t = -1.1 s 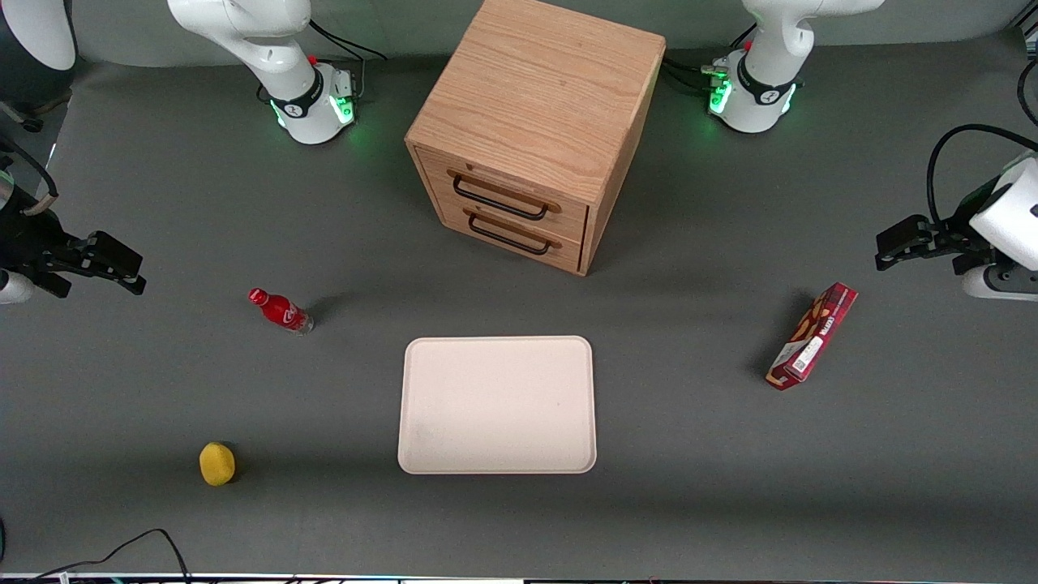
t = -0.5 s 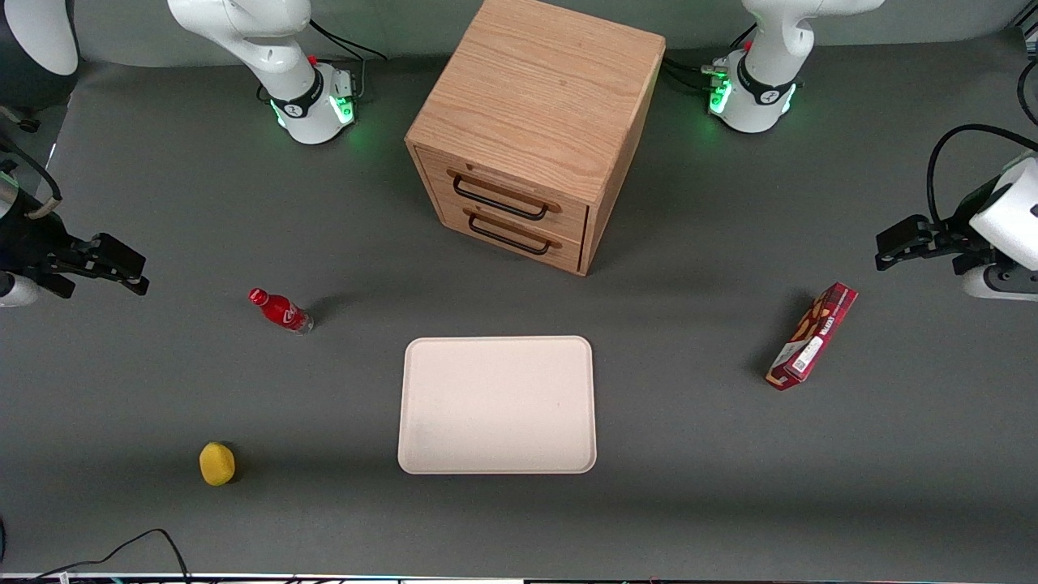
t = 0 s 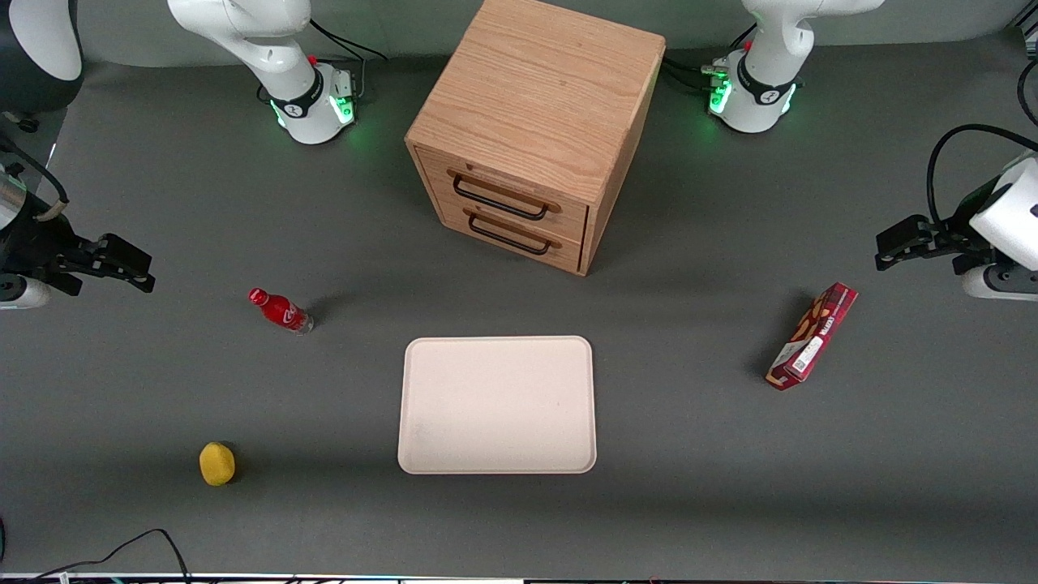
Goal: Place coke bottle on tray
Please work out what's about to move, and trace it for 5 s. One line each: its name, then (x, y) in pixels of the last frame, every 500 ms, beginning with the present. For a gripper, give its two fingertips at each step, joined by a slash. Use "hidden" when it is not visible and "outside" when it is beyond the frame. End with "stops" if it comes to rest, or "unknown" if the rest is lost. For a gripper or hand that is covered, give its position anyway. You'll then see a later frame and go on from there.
red coke bottle: (282, 311) (282, 311) (282, 311) (282, 311) (282, 311) (282, 311) (282, 311) (282, 311) (284, 311) (302, 311) (343, 347)
gripper: (83, 290)/(150, 287) (91, 290)/(157, 286) (101, 289)/(166, 286) (190, 292)/(244, 287) (208, 286)/(255, 283) (230, 296)/(264, 293) (240, 303)/(272, 300) (250, 304)/(269, 302) (252, 304)/(267, 302) (267, 299)/(284, 298) (331, 356)/(349, 355)

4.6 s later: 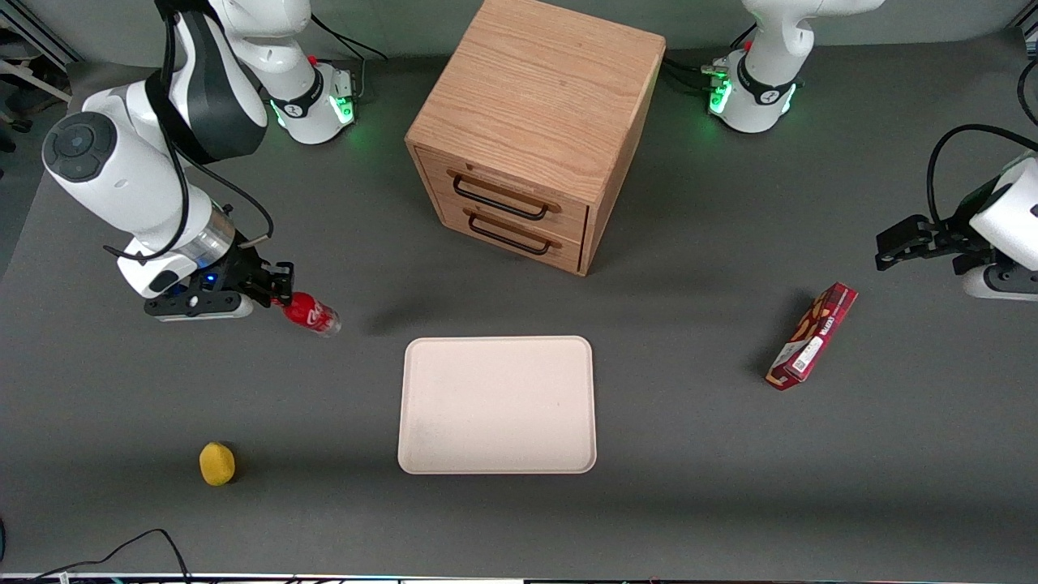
red coke bottle: (307, 311) (354, 356) (401, 402) (419, 418) stops
gripper: (272, 304)/(290, 303) (353, 371)/(370, 370) (386, 407)/(403, 408) (398, 411)/(415, 412) (397, 417)/(414, 418) (381, 419)/(426, 423) (322, 387)/(380, 393) (180, 350)/(242, 350) (136, 303)/(200, 304) (134, 298)/(199, 298) (64, 305)/(129, 301)

